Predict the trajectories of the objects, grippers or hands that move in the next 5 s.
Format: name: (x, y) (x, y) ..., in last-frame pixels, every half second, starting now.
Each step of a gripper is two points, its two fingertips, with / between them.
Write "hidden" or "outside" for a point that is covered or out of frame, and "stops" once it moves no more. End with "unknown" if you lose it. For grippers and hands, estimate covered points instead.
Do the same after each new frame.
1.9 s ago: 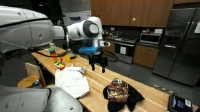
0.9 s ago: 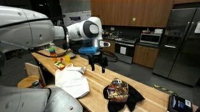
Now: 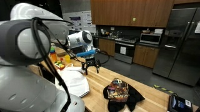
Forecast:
gripper: (98, 74)/(88, 75) (90, 78)/(81, 77) (87, 77)/(78, 76) (77, 72)/(71, 69) (76, 69)/(69, 66) (77, 69)/(70, 66) (83, 69)/(78, 65) (84, 67)/(80, 63) (77, 70)/(74, 65) (78, 70)/(75, 65) (78, 71)/(74, 67)

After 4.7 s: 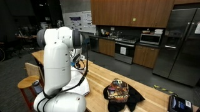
white shirt: (74, 82) (74, 82) (74, 82) (74, 82) (74, 82) (74, 81) (75, 80) (77, 77) (80, 74) (82, 75) (84, 76)
gripper: (78, 68)/(74, 64) (79, 72)/(76, 68) (83, 69)/(81, 67) (85, 68)/(83, 67) (84, 69)/(80, 66) (79, 70)/(76, 66) (77, 67)/(75, 66) (80, 60)/(80, 60) (89, 50)/(89, 49) (98, 51)/(97, 51) (91, 56)/(91, 56)

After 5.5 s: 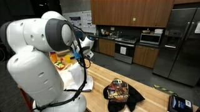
white shirt: (78, 79) (78, 82) (79, 84) stops
gripper: (80, 64)/(80, 64) (76, 71)/(76, 70) (78, 72)/(76, 70) (90, 72)/(86, 67) (94, 77)/(88, 73) (92, 77)/(85, 74) (92, 77)/(85, 74) (92, 77)/(85, 74) (92, 77)/(85, 74) (93, 77)/(85, 74) (106, 81)/(96, 80)

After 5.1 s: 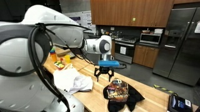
black graphic T-shirt: (122, 95) (122, 95) (122, 95) (122, 95) (122, 95) (121, 95) (113, 92) (102, 86) (93, 82) stops
gripper: (108, 81)/(97, 81) (110, 82)/(100, 82) (117, 82)/(107, 82) (118, 83)/(110, 82) (115, 94)/(106, 92) (112, 95)/(106, 94) (106, 89)/(105, 89) (98, 77)/(97, 77) (90, 63)/(89, 63) stops

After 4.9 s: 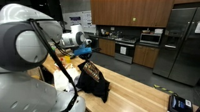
black graphic T-shirt: (93, 82) (93, 82) (93, 86) stops
gripper: (88, 62)/(88, 62) (88, 62)/(88, 62) (90, 62)/(88, 62) (91, 62)/(87, 62) (92, 64)/(85, 66) (79, 69)/(71, 68) (81, 72)/(73, 72) (86, 78)/(79, 79) (84, 76)/(81, 77) (86, 61)/(86, 61) (89, 58)/(89, 58)

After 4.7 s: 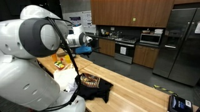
white shirt: (79, 84) (79, 84) (79, 84) (79, 84) (79, 84) (79, 84) (79, 84) (79, 84) (78, 85) (77, 88) (78, 90)
black graphic T-shirt: (93, 87) (93, 87) (93, 87) (93, 87) (93, 87) (93, 87) (93, 87) (93, 87) (93, 87) (93, 89) (95, 90)
gripper: (89, 57)/(89, 57) (86, 58)/(85, 58) (75, 62)/(70, 63) (82, 67)/(75, 69) (89, 62)/(83, 65) (87, 61)/(80, 63) (84, 64)/(77, 64) (83, 69)/(76, 70) (86, 72)/(79, 75) (84, 81)/(78, 82) (85, 90)/(83, 90)

